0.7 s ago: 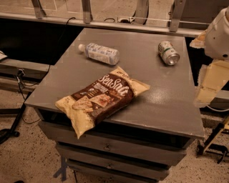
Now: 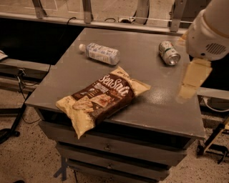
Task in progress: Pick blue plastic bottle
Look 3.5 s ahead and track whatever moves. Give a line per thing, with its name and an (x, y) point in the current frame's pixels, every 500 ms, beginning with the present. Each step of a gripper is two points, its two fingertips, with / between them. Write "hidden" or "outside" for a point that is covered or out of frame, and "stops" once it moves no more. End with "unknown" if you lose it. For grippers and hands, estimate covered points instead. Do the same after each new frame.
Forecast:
robot gripper: (180, 101)/(177, 43) (151, 90)/(151, 41) (121, 80)/(124, 38) (99, 72)/(105, 37) (93, 69)/(101, 38) (90, 67)/(99, 41) (93, 63)/(100, 45) (94, 59)/(101, 47)

